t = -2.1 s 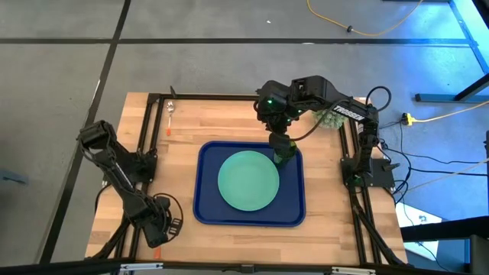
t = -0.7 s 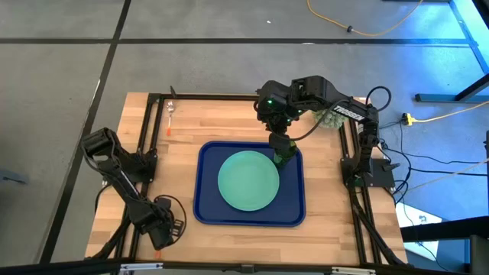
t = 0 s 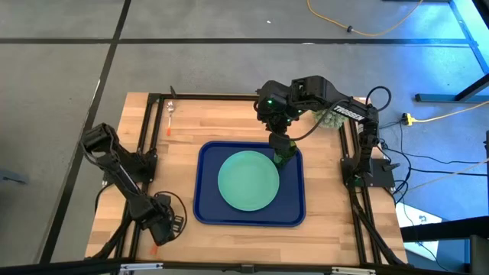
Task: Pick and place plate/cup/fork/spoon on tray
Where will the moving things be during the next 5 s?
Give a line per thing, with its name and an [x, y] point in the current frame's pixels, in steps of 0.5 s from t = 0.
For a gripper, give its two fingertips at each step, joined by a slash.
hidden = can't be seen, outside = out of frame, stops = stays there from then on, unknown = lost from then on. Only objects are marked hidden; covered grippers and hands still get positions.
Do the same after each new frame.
fork with orange handle: [160, 229] [167, 216] [186, 195] [199, 183] [203, 183] [205, 184] stops
robot's left gripper: [163, 223]/[163, 224] [171, 212]/[171, 212] [188, 190]/[188, 190] [204, 178]/[204, 178] [209, 177]/[209, 177] [207, 179]/[207, 179] [206, 181]/[206, 181] [206, 184]/[208, 184] [209, 180]/[211, 180] [208, 168]/[210, 169] [211, 180]/[211, 180]

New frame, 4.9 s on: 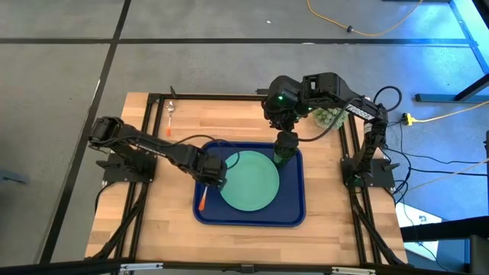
robot's left gripper: [210, 181]/[210, 181] [213, 183]/[213, 183] [211, 185]/[211, 185] [210, 186]/[210, 186] [212, 183]/[212, 183] [208, 159]/[208, 159] [196, 145]/[196, 145] [186, 141]/[186, 141] stops
robot's right gripper: [270, 128]/[270, 125] [270, 128]/[270, 125] [270, 128]/[270, 125] [270, 128]/[270, 125] [271, 128]/[270, 125] [272, 146]/[272, 145] [254, 167]/[254, 167] [257, 188]/[257, 188] [259, 193]/[259, 193] [260, 198]/[260, 198] [258, 201]/[258, 201]

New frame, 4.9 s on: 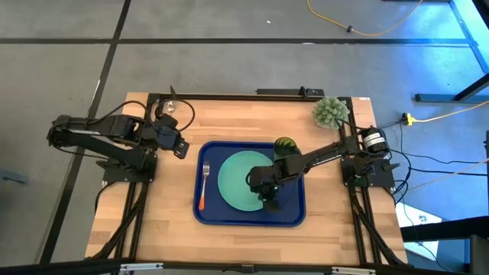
robot's left gripper: [184, 139]/[184, 139] [182, 140]/[182, 140] [181, 140]/[181, 140] [181, 140]/[181, 140] [180, 140]/[180, 140] [180, 140]/[180, 140] [175, 138]/[175, 138] [160, 126]/[163, 126] [171, 114]/[174, 114] stops
robot's right gripper: [259, 200]/[259, 200] [256, 204]/[256, 204] [256, 208]/[256, 208] [255, 215]/[255, 215] [253, 212]/[253, 212] [254, 189]/[254, 189] [257, 158]/[257, 158] [266, 123]/[266, 122] [261, 102]/[261, 102] [258, 98]/[258, 98] [258, 97]/[258, 96]

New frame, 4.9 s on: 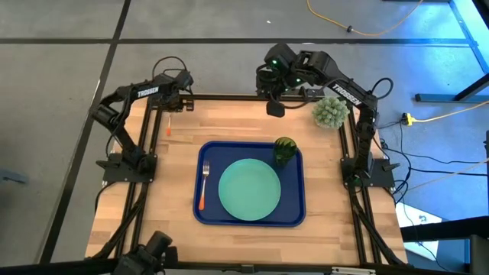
robot's left gripper: [172, 111]/[176, 111] [173, 106]/[176, 107] [172, 108]/[175, 108] [170, 113]/[173, 113] [168, 122]/[172, 123] [170, 123]/[173, 124] [170, 119]/[174, 119] [176, 103]/[179, 104] [171, 102]/[175, 102] [172, 106]/[175, 106] [169, 115]/[173, 115]

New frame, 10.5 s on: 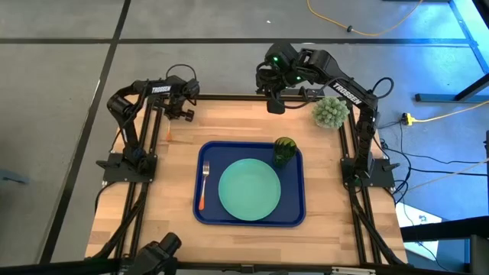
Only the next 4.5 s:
spoon with orange handle: [170, 124] [174, 126] [179, 129] [180, 130] [180, 130] [180, 130] [180, 130] [180, 130] [188, 134] [199, 141]
robot's left gripper: [169, 119]/[169, 119] [173, 118]/[173, 118] [179, 120]/[179, 120] [183, 120]/[183, 120] [182, 121]/[184, 122] [180, 124]/[183, 125] [180, 124]/[182, 125] [180, 128]/[182, 129] [184, 128]/[184, 128] [202, 137]/[202, 137]

